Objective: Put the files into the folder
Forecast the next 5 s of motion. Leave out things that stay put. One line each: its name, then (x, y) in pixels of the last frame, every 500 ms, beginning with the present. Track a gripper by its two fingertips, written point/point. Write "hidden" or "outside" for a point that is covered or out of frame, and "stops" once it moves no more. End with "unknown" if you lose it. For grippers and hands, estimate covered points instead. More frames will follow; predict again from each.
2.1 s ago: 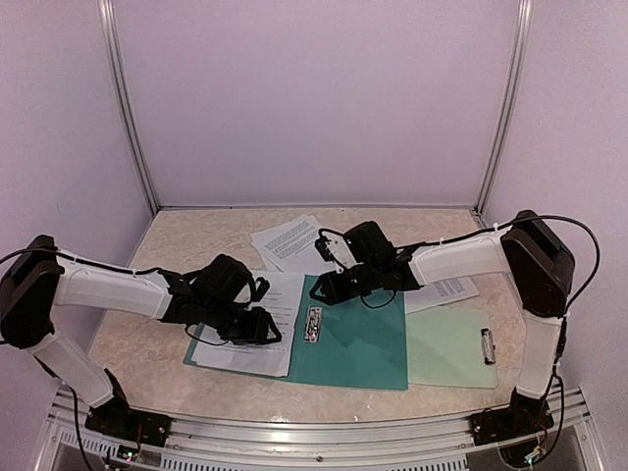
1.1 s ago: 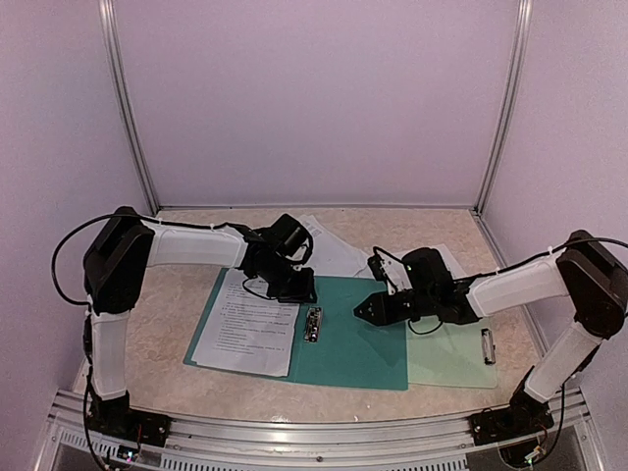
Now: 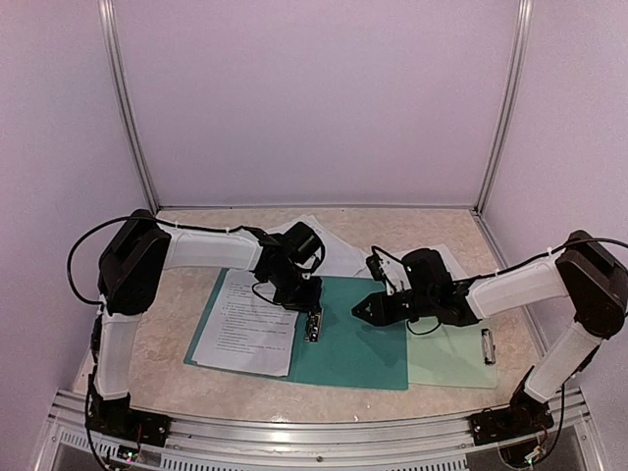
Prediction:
robot's right gripper: (353, 312)/(359, 310) (352, 316)/(357, 314) (328, 330)/(333, 326) (333, 341)/(338, 337) (333, 341)/(338, 337) (333, 341)/(337, 337) (333, 341)/(337, 337) (333, 341)/(338, 337) (330, 344)/(336, 339) (309, 341)/(315, 334) (297, 348)/(301, 340)

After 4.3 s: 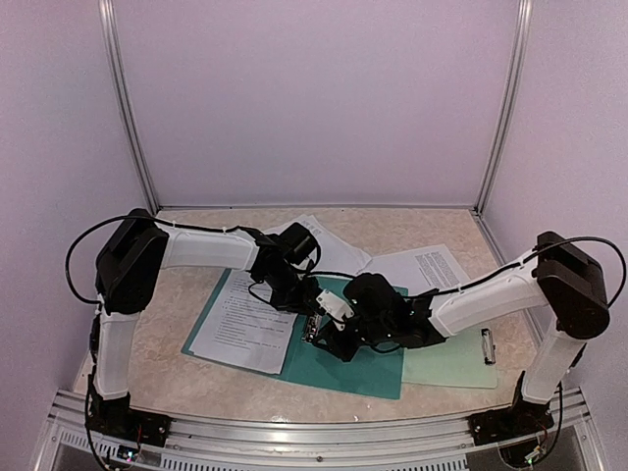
robot's right gripper: (314, 342)/(320, 334) (302, 344)/(307, 337) (303, 347)/(307, 339) (306, 346)/(308, 339) (315, 322)/(320, 317) (323, 331)/(327, 331) (312, 337)/(316, 338) (310, 334)/(314, 336) (310, 338)/(315, 340) (308, 337)/(312, 340) (308, 336)/(309, 337)

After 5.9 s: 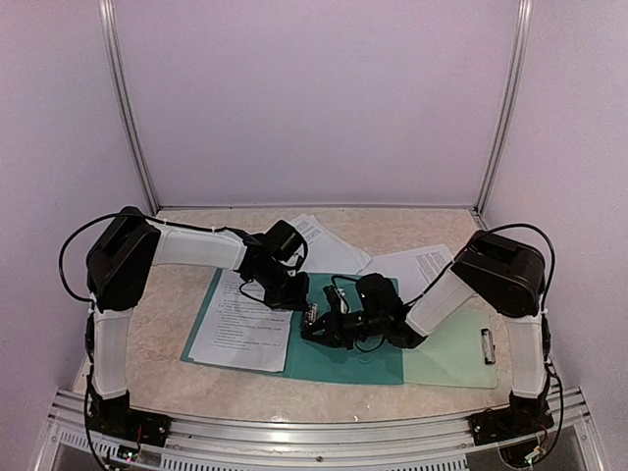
white document with printed list: (246, 319) (246, 318) (248, 317) (253, 316) (255, 316) (256, 315) (257, 328) stops
robot's left gripper: (306, 309)/(306, 309) (305, 309)/(305, 309) (308, 308)/(308, 308) (312, 307)/(312, 307) (315, 308)/(315, 308) (316, 307)/(316, 307) (310, 309)/(316, 309) (299, 302)/(314, 300) (297, 290)/(319, 292) (315, 304)/(332, 314) (315, 308)/(327, 320)
robot's right gripper: (304, 334)/(304, 335) (305, 337)/(305, 337) (308, 336)/(308, 336) (315, 335)/(315, 335) (317, 333)/(317, 333) (317, 330)/(317, 330) (314, 305)/(321, 308) (326, 286)/(336, 289) (342, 298)/(354, 298) (359, 304)/(371, 304) (359, 310)/(370, 311)

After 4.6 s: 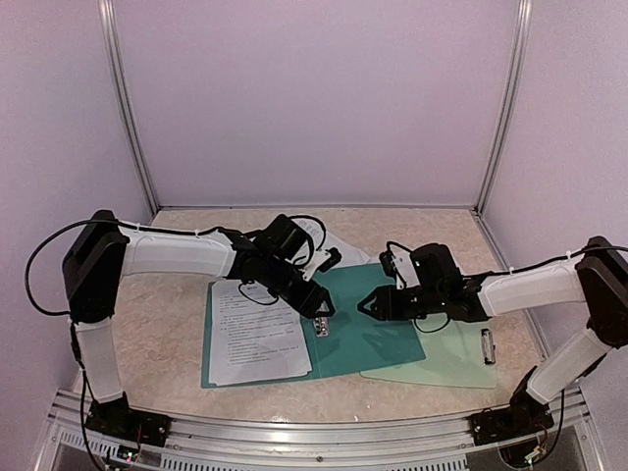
robot's left gripper: (318, 303)/(333, 314) (314, 310)/(326, 322) (313, 312)/(317, 316) (314, 290)/(322, 295) (308, 294)/(318, 299) (301, 291)/(313, 295) (290, 267)/(312, 274) (328, 222)/(355, 228) (305, 252)/(333, 250) (264, 253)/(293, 243) (248, 256)/(275, 240)
robot's right gripper: (360, 306)/(372, 307) (358, 310)/(369, 311) (358, 316)/(368, 318) (358, 318)/(367, 320) (358, 319)/(367, 320) (358, 319)/(368, 321) (380, 283)/(398, 286) (444, 283)/(459, 297) (443, 291)/(458, 304) (414, 235)/(432, 243) (357, 225)/(374, 228)

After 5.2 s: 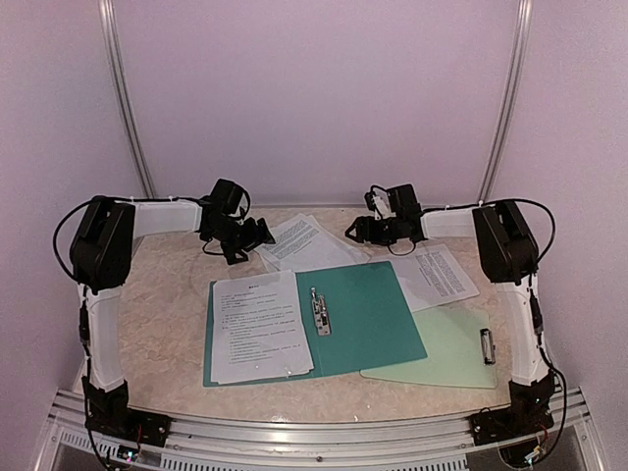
fanned stack of printed papers: (309, 250) (309, 249) (309, 247) (310, 248) (314, 238) (323, 217) (334, 203) (345, 217) (351, 293) (347, 320) (344, 323)
robot's left gripper: (248, 258)/(273, 242) (255, 265)/(277, 247) (266, 260)/(283, 243) (269, 258)/(286, 241) (265, 258)/(284, 241) (252, 257)/(273, 241) (244, 244)/(267, 228) (250, 244)/(274, 226) (267, 300)/(290, 279) (288, 316)/(312, 293) (291, 314)/(312, 295)
robot's right gripper: (348, 234)/(364, 236) (331, 240)/(346, 242) (326, 242)/(339, 244) (325, 248)/(330, 249) (333, 245)/(333, 245) (347, 203)/(347, 203) (359, 185)/(359, 185) (369, 203)/(369, 203) (375, 289)/(375, 289) (377, 306)/(387, 309) (373, 313)/(386, 315)

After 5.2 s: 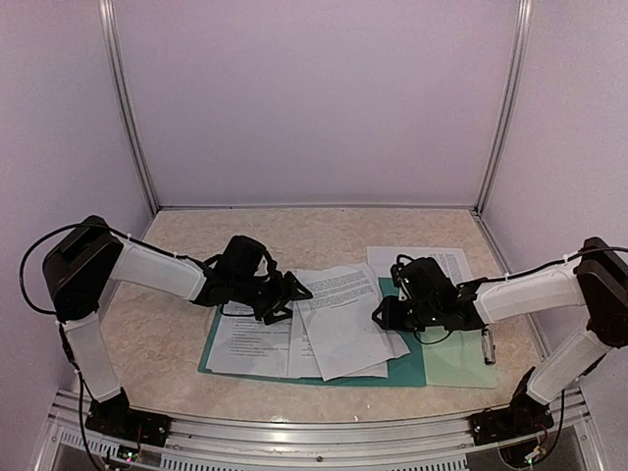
fanned stack of printed papers: (344, 323) (339, 324) (336, 323) (337, 322) (318, 327) (311, 343) (312, 344) (311, 341) stops
robot's left gripper: (293, 313)/(311, 296) (295, 318)/(307, 305) (299, 312)/(306, 304) (303, 304)/(303, 304) (287, 299)/(287, 299) (272, 327)/(282, 323) (272, 329)/(285, 324) (270, 329)/(288, 323) (275, 306)/(293, 300) (264, 324)/(282, 319) (255, 336)/(274, 330)
robot's right gripper: (373, 316)/(383, 317) (367, 329)/(376, 330) (365, 328)/(373, 329) (372, 304)/(390, 307) (371, 311)/(395, 314) (351, 316)/(371, 317) (351, 315)/(367, 318) (349, 315)/(365, 318) (344, 306)/(359, 309) (352, 306)/(357, 307) (355, 305)/(369, 308)

